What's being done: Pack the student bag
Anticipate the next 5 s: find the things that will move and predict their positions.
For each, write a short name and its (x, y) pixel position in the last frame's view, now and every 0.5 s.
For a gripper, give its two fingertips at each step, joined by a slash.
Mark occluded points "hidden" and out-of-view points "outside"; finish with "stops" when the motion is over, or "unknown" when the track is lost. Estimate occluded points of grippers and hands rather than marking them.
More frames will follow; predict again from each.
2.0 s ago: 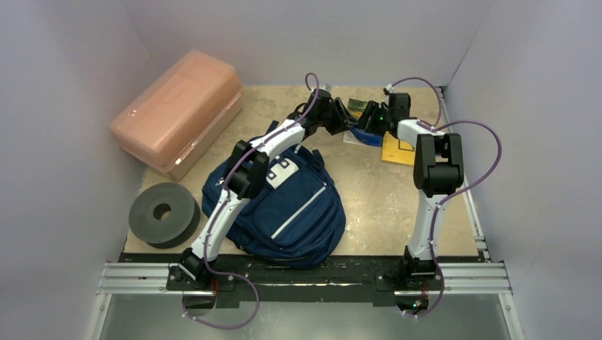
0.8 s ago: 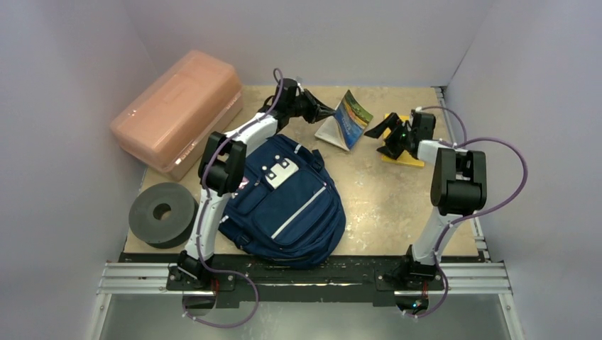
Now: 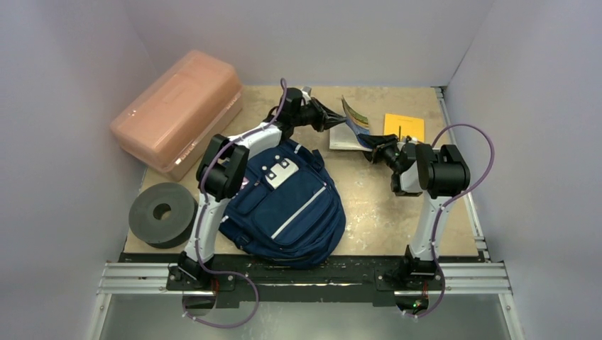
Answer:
blue landscape-cover book: (352, 128) (360, 111) (377, 132) (375, 165) (360, 201) (319, 224) hidden hidden hidden hidden hidden
yellow book: (404, 140) (404, 140) (404, 140) (404, 140) (404, 140) (404, 140) (404, 140) (404, 140) (404, 140) (404, 140) (386, 140)
robot's left gripper: (346, 121)/(346, 120) (313, 138)/(325, 129) (323, 221)/(337, 234) (319, 232)/(324, 236) (302, 190)/(303, 191) (289, 176)/(290, 176) (296, 182)/(297, 183) (298, 183)/(299, 183) (301, 197)/(303, 198) (315, 214)/(328, 223) (323, 198)/(337, 205)
robot's right gripper: (359, 134)/(357, 140) (367, 117)/(368, 118) (382, 139)/(384, 140) (405, 166)/(407, 166) (377, 203)/(378, 202) (338, 223)/(338, 223) (306, 196)/(307, 197) (288, 183)/(299, 188) (343, 177)/(364, 182) (399, 121)/(419, 136) (415, 128)/(432, 142)

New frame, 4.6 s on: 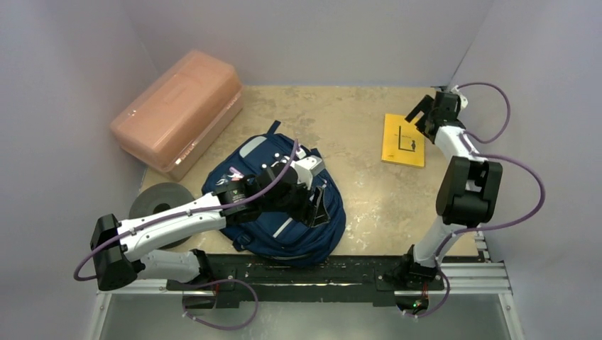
yellow book: (404, 140) (380, 140) (356, 141) (345, 141) (345, 142) (347, 139) (348, 135) (334, 149) (329, 152) (327, 151) (319, 148)
robot's left gripper: (316, 210)/(329, 219) (323, 193)/(338, 200) (327, 152)/(345, 153) (317, 130)/(337, 132) (315, 142)/(332, 138) (325, 148)/(338, 139) (351, 149)/(363, 142) (331, 160)/(348, 155) (303, 149)/(323, 142) (316, 155)/(323, 152) (307, 145)/(309, 145)
robot's right gripper: (411, 120)/(431, 135) (405, 127)/(421, 139) (366, 135)/(381, 145) (365, 135)/(375, 146) (359, 138)/(367, 147) (360, 143)/(366, 149) (347, 146)/(352, 152) (343, 154)/(348, 160) (342, 158)/(347, 164) (337, 159)/(343, 164) (338, 137)/(356, 140)

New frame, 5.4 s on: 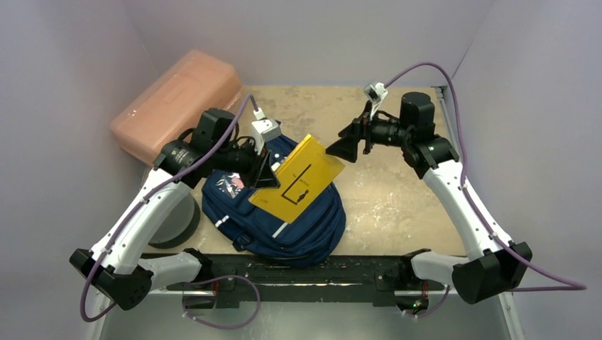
yellow book: (297, 178) (293, 204) (362, 162) (410, 159) (403, 178) (369, 205) (334, 228) hidden hidden hidden hidden
robot's left gripper: (278, 181)/(280, 183) (274, 199)/(275, 202) (255, 170)/(273, 174) (325, 228)/(339, 241) (326, 231)/(327, 233) (307, 190)/(308, 191) (307, 182)/(308, 183) (312, 186)/(313, 186) (312, 189)/(313, 189) (310, 188)/(311, 188) (326, 214)/(336, 217)
robot's right gripper: (326, 150)/(337, 135) (302, 197)/(302, 194) (356, 154)/(359, 153) (428, 152)/(432, 153) (415, 168)/(419, 168) (380, 198)/(383, 198) (339, 203)/(340, 205) (301, 184)/(302, 186) (289, 182)/(302, 192) (300, 219)/(314, 217) (355, 179)/(376, 182)

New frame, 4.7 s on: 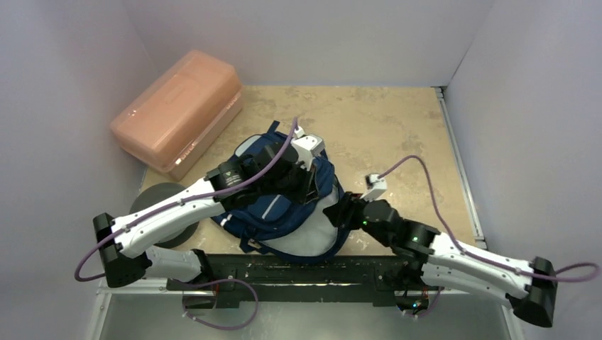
navy blue backpack: (280, 197) (281, 197) (283, 186) (285, 175) (287, 173) stops
robot's left gripper: (317, 192)/(319, 194) (287, 211)/(305, 215) (234, 231)/(256, 222) (253, 205)/(270, 197) (245, 216)/(261, 205) (240, 221)/(255, 210) (238, 222)/(253, 212) (237, 222)/(252, 212) (236, 222)/(251, 212) (241, 228)/(261, 210) (249, 212)/(252, 209)
robot's right gripper: (324, 209)/(338, 209) (310, 201)/(332, 189) (283, 241)/(298, 226) (289, 207)/(308, 196) (267, 239)/(277, 240) (271, 225)/(280, 228) (271, 221)/(281, 224) (273, 219)/(280, 221) (277, 219)/(277, 219) (276, 218)/(276, 218) (274, 223)/(274, 223)

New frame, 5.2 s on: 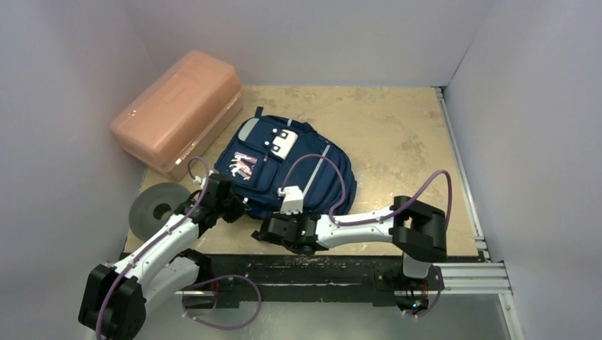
navy blue backpack: (285, 170) (283, 173) (282, 176) (282, 178) (284, 178) (285, 178) (285, 179) (285, 179) (285, 179) (286, 178) (321, 171)
robot's left gripper: (247, 208)/(247, 208) (242, 208)/(242, 207) (261, 212)/(272, 216) (298, 233)/(308, 253) (307, 228)/(308, 228) (315, 227)/(316, 227) (311, 223)/(312, 224) (304, 224)/(310, 229) (282, 226)/(296, 228) (265, 225)/(286, 213) (280, 195)/(304, 191)
robot's right gripper: (286, 226)/(286, 226) (332, 229)/(332, 229) (319, 230)/(319, 230) (324, 232)/(324, 232) (326, 239)/(329, 238) (321, 244)/(336, 251) (322, 230)/(328, 229) (318, 240)/(334, 236) (315, 246)/(329, 241) (326, 238)/(327, 238) (315, 240)/(316, 240)

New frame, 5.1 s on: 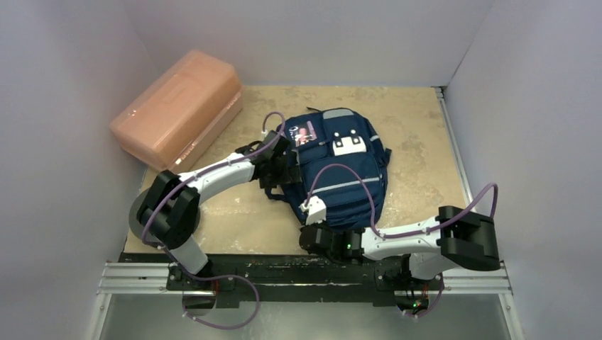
navy blue backpack: (334, 169) (336, 171) (323, 174) (310, 177) (311, 177) (311, 177) (309, 174) (303, 174) stops
robot's left gripper: (277, 186)/(300, 182) (273, 216)/(289, 203) (285, 202)/(285, 202) (258, 196)/(259, 196) (250, 193)/(259, 187) (283, 232)/(296, 215) (282, 216)/(283, 215) (256, 209)/(256, 208) (254, 213)/(254, 212) (233, 209)/(249, 197) (169, 174)/(190, 175)
robot's right gripper: (304, 236)/(305, 236) (290, 230)/(291, 230) (288, 226)/(289, 226) (307, 239)/(307, 239) (318, 231)/(318, 231) (316, 229)/(316, 229) (316, 228)/(316, 227) (336, 228)/(337, 228) (349, 205)/(350, 206) (360, 172)/(386, 179) (426, 123)/(456, 130)

